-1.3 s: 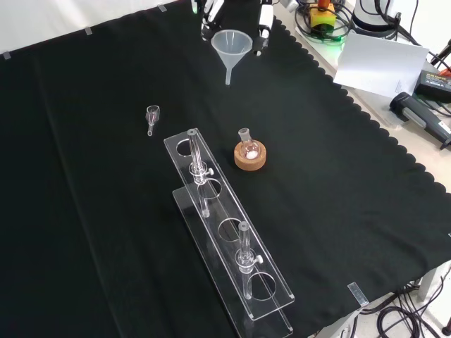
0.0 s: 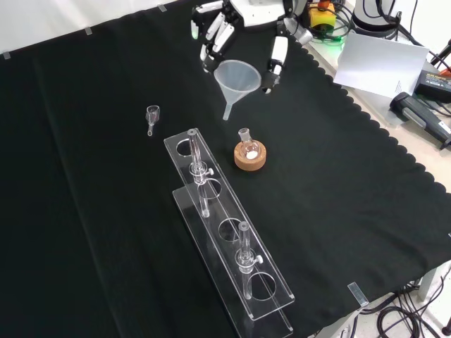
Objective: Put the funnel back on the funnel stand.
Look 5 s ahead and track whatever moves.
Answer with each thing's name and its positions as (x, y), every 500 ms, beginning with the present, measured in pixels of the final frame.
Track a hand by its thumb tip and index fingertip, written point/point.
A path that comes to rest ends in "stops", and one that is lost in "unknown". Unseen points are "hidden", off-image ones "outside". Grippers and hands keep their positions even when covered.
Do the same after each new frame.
translucent plastic funnel: (236, 82) (220, 83) (201, 90) (186, 99) (187, 111) (185, 110) (186, 115) (187, 123) (186, 124) (181, 128) (182, 139)
five-fingered robot hand: (266, 90)/(209, 70) (249, 88)/(192, 69) (231, 93)/(172, 77) (217, 101)/(156, 87) (218, 113)/(158, 101) (215, 113)/(156, 101) (216, 118)/(157, 106) (217, 126)/(159, 114) (215, 127)/(159, 117) (210, 129)/(154, 124) (210, 133)/(148, 132)

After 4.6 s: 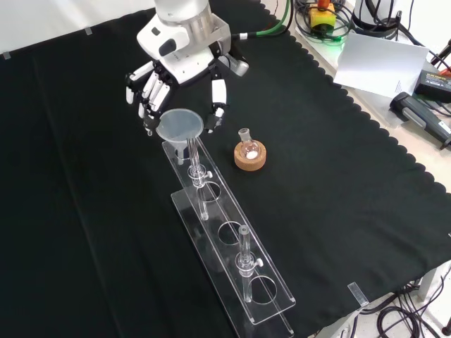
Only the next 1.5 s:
translucent plastic funnel: (180, 130) (183, 142) stops
five-fingered robot hand: (209, 130)/(152, 126) (211, 133)/(147, 133) (212, 115)/(145, 111) (214, 101)/(142, 93)

